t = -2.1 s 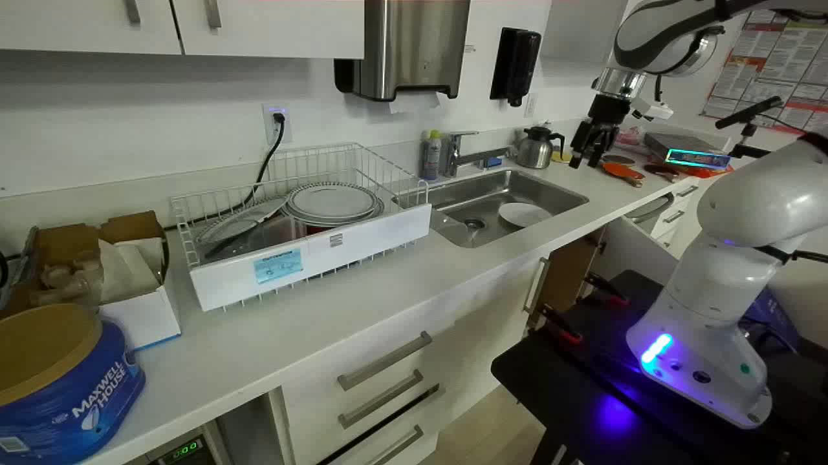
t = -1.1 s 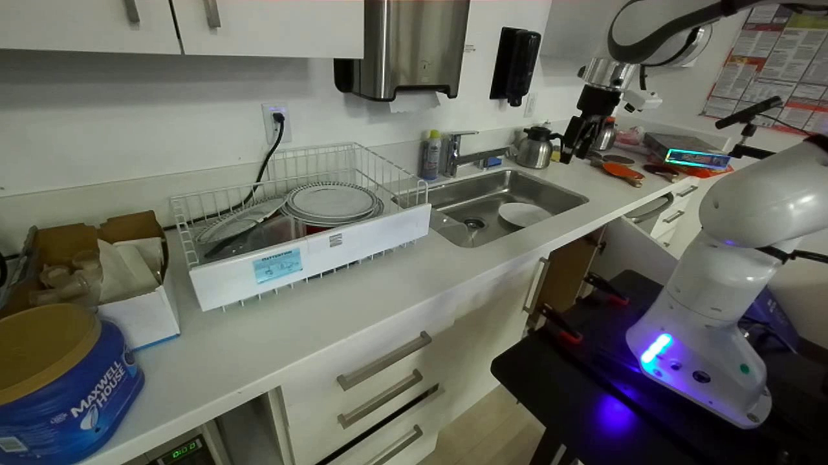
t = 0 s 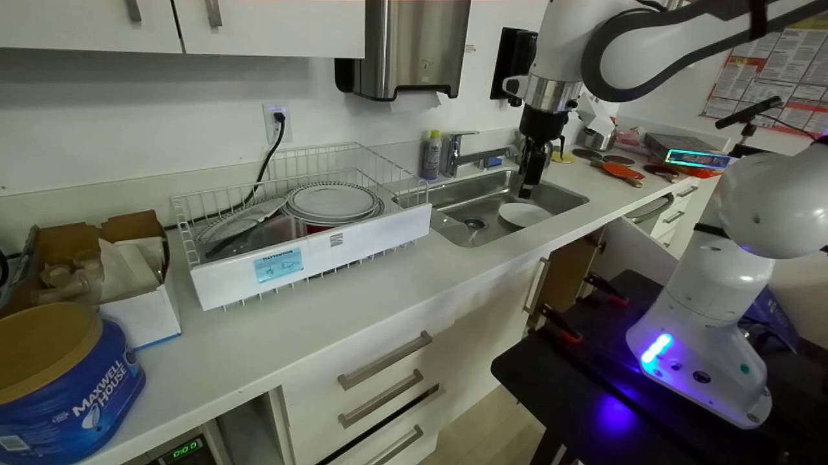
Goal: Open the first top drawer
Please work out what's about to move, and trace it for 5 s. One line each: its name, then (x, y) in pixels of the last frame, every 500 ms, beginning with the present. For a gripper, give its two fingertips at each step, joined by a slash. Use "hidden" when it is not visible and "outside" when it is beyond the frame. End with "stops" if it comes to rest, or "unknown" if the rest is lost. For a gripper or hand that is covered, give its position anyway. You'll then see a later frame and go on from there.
gripper: (521, 175)/(522, 196) (508, 183)/(518, 212) (463, 223)/(482, 263) (431, 260)/(446, 307) (430, 268)/(444, 315) (448, 290)/(468, 343) (440, 288)/(450, 342) (412, 329)/(424, 382) (412, 329)/(423, 379) (405, 356)/(413, 399) (393, 381)/(399, 415)

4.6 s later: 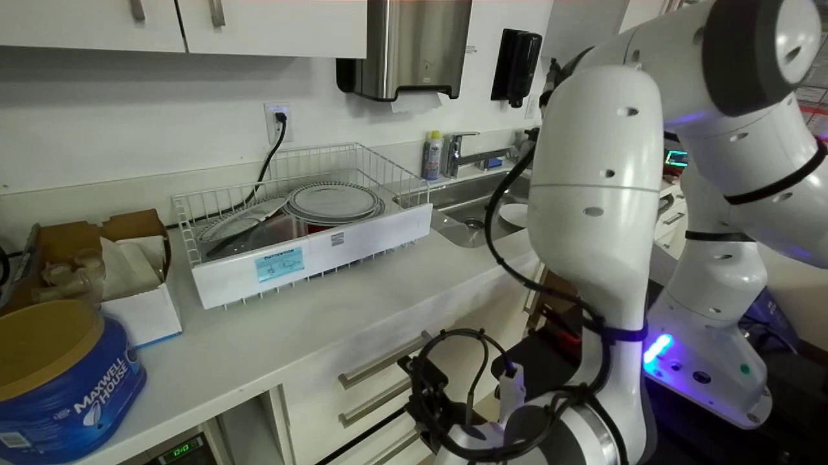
white drawer with metal handle: (371, 357) (371, 357) (371, 357) (371, 357) (371, 357) (371, 357) (371, 357) (371, 357) (372, 359) (377, 369) (388, 385)
gripper: (403, 362)/(410, 402) (392, 386)/(396, 420) (388, 392)/(389, 428) (383, 384)/(385, 411) (380, 376)/(382, 397) (374, 363)/(377, 383) (361, 359)/(364, 379) (354, 360)/(356, 373) (354, 366)/(355, 370) (366, 382)/(366, 386) (395, 424)/(395, 428)

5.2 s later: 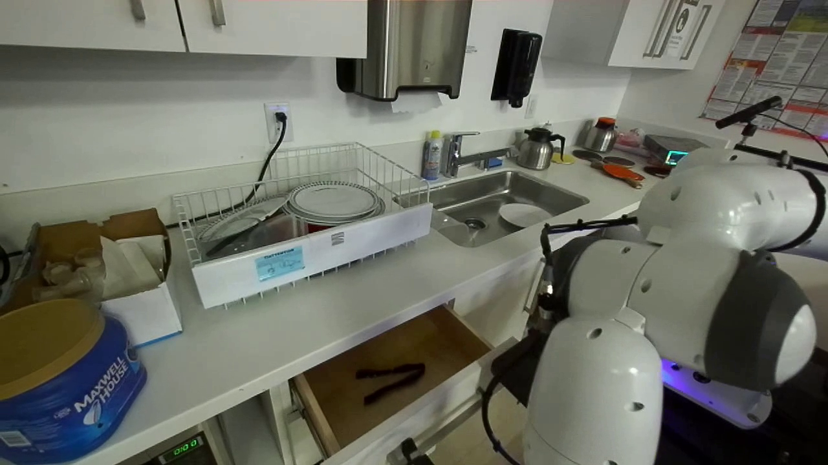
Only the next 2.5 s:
black tongs: (392, 380) (401, 394) stops
gripper: (406, 442)/(406, 446) outside outside outside (431, 459)/outside (439, 383)/(428, 448)

